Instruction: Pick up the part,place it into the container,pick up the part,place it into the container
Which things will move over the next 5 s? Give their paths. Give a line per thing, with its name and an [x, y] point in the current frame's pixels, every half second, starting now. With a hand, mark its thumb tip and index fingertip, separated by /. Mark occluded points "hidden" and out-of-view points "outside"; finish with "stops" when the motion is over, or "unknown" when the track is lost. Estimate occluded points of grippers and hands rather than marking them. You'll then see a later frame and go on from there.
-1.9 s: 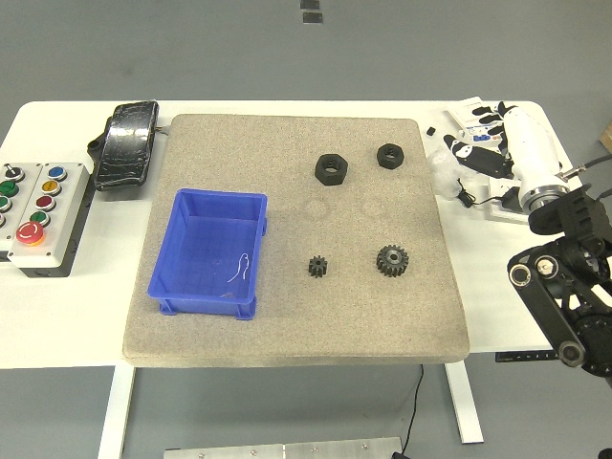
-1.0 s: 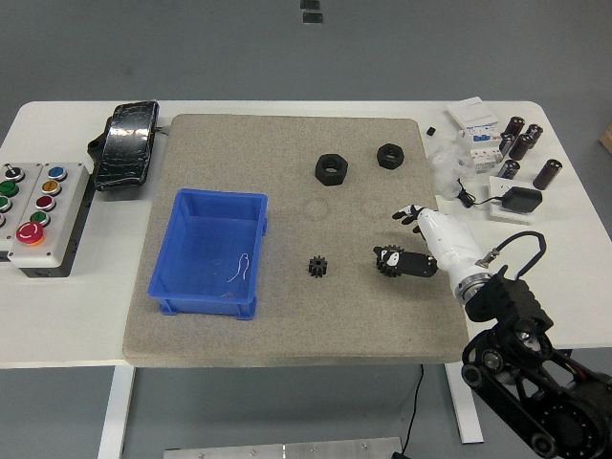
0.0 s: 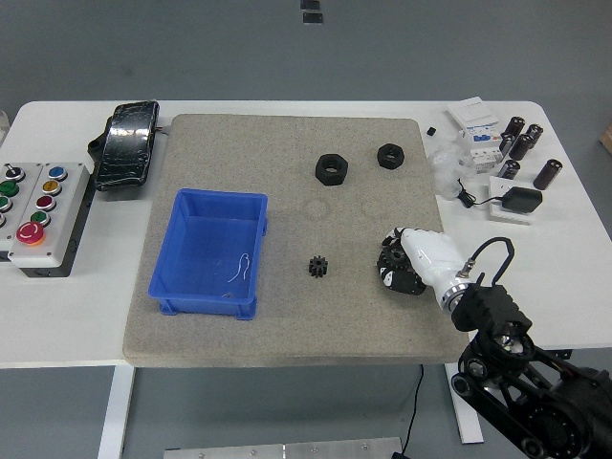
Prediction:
large black gear: [394, 259] [326, 232] [261, 233] [210, 240] [188, 241] stops
white five-fingered robot hand: [380, 265]/[383, 244] [314, 243]/[311, 216] [253, 249]/[242, 219] [231, 246]/[217, 212] [285, 247]/[277, 213] [317, 266]/[311, 235] [312, 263]/[305, 241] [308, 265]/[302, 247] [311, 275]/[300, 257] [315, 274]/[300, 257] [322, 233]/[319, 201]

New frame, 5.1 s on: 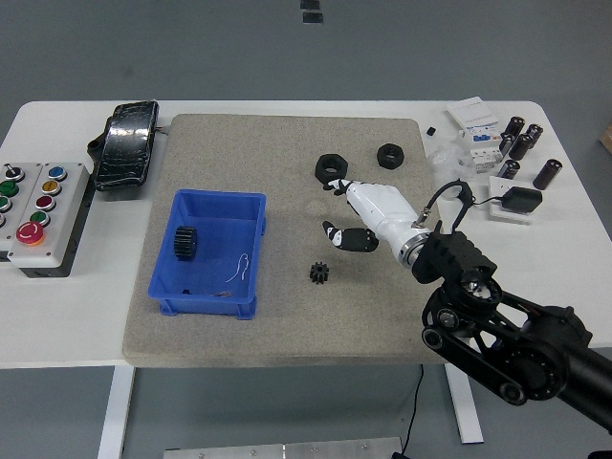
small black gear: [319, 273] [319, 273] [319, 273] [315, 275] [312, 277] [302, 259] [301, 254] [301, 253] [301, 253] [301, 253] [295, 208]
white five-fingered robot hand: [324, 223]/[324, 187] [318, 269]/[328, 214] [316, 297]/[317, 246] [311, 289]/[308, 264] [307, 286]/[305, 269] [289, 244]/[294, 233] [288, 233]/[289, 210] [289, 274]/[288, 216] [284, 273]/[289, 235] [295, 259]/[295, 246] [289, 214]/[287, 204]

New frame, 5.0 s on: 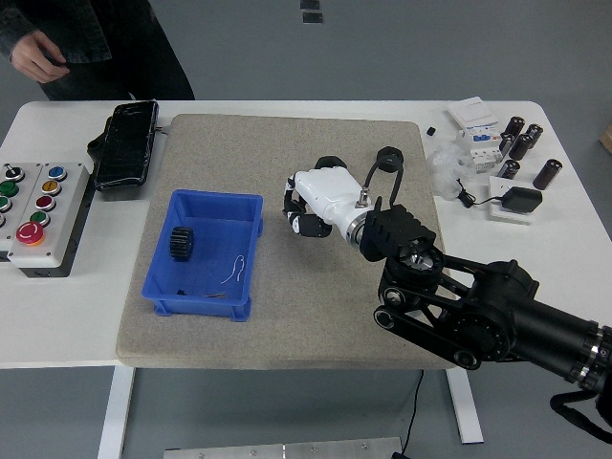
small black gear: [295, 208] [216, 229] [171, 289] stops
white five-fingered robot hand: [289, 214]/[287, 204] [211, 235]/[205, 224] [210, 224]/[203, 183] [312, 154]/[316, 121] [412, 135]/[420, 114] [459, 146]/[466, 129] [465, 149]/[470, 134] [477, 156]/[480, 135] [492, 170]/[493, 130] [503, 170]/[503, 126] [487, 168]/[487, 124]
human hand on the left: [64, 61]/[68, 72] [41, 55]/[34, 59] outside outside outside outside outside outside outside outside outside
human hand on the right: outside [295, 36]/[301, 42] [98, 56]/[108, 67] [17, 36]/[27, 43] outside outside outside outside outside outside outside

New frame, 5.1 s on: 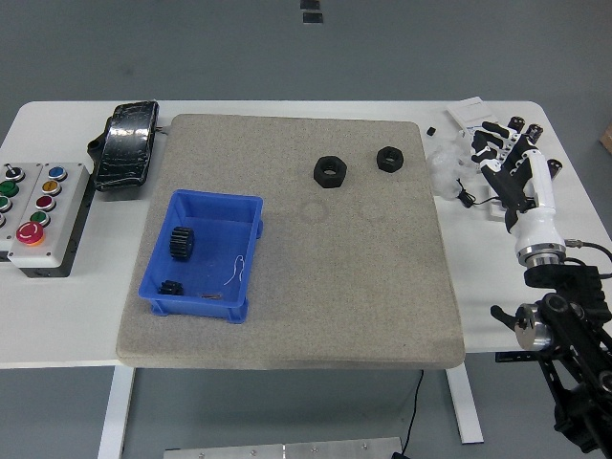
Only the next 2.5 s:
white five-fingered robot hand: [483, 167]/[483, 124] [434, 135]/[445, 113] [405, 148]/[420, 124] [396, 147]/[409, 116] [378, 168]/[389, 140] [374, 173]/[386, 146]

